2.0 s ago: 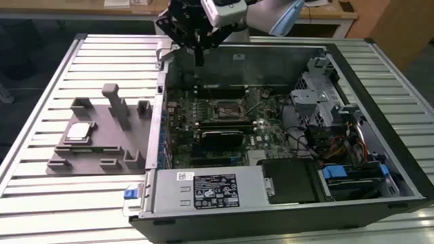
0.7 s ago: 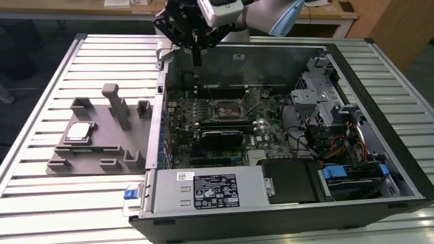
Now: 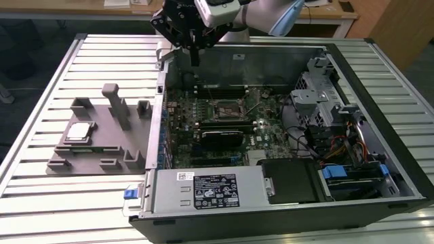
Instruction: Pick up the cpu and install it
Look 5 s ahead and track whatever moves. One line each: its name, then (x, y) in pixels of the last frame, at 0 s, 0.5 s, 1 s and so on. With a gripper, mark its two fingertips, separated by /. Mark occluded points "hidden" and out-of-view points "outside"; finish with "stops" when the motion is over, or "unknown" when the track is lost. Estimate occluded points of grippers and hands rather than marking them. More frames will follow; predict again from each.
gripper: (196, 70)/(195, 70) (193, 70)/(193, 70) (191, 70)/(191, 70) (189, 70)/(189, 70) (187, 70)/(187, 70) (185, 70)/(185, 70) (183, 70)/(183, 70) (181, 70)/(180, 70) (179, 70)/(178, 70) (176, 70)/(176, 70) (173, 70)/(173, 70)

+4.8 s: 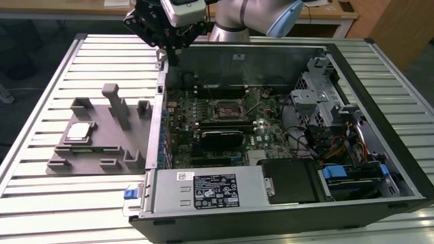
gripper: (175, 70)/(174, 70) (171, 70)/(171, 70) (168, 70)/(168, 70) (165, 70)/(164, 70) (161, 70)/(161, 70) (158, 70)/(157, 70) (154, 70)/(154, 70) (150, 70)/(150, 70) (147, 70)/(146, 70) (143, 70)/(143, 70) (139, 70)/(139, 70)

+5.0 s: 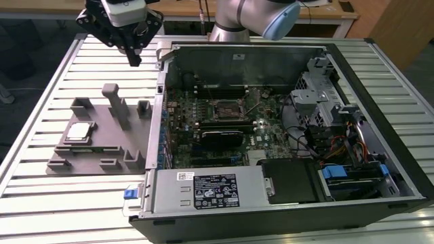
gripper: (139, 70)/(139, 70) (135, 70)/(135, 70) (132, 70)/(131, 70) (128, 70)/(127, 70) (124, 70)/(123, 70) (119, 71)/(119, 71) (116, 72)/(116, 72) (114, 74)/(113, 74) (111, 75)/(111, 75) (109, 76)/(109, 76) (107, 77)/(107, 77)

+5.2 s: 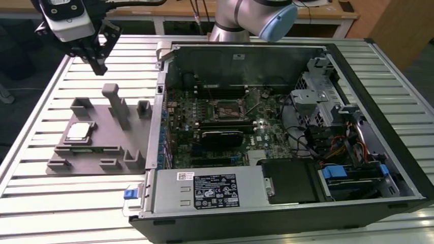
gripper: (106, 78)/(106, 78) (104, 79)/(104, 79) (102, 80)/(101, 80) (99, 81)/(99, 81) (97, 82)/(97, 82) (95, 83)/(95, 83) (94, 85)/(93, 85) (92, 86)/(91, 86) (90, 88)/(90, 88) (88, 89)/(88, 89) (87, 90)/(86, 90)

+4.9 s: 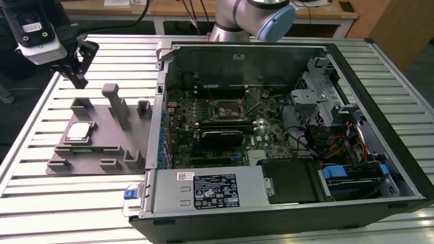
gripper: (87, 90)/(87, 90) (85, 91)/(85, 91) (84, 92)/(84, 92) (82, 94)/(82, 94) (81, 96)/(81, 96) stops

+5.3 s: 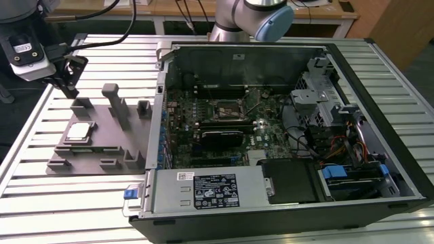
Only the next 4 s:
gripper: (78, 99)/(78, 99) (78, 100)/(77, 100) (77, 102)/(77, 102) (77, 103)/(77, 103) (77, 104)/(77, 104) (76, 106)/(76, 106) (76, 107)/(76, 107) stops

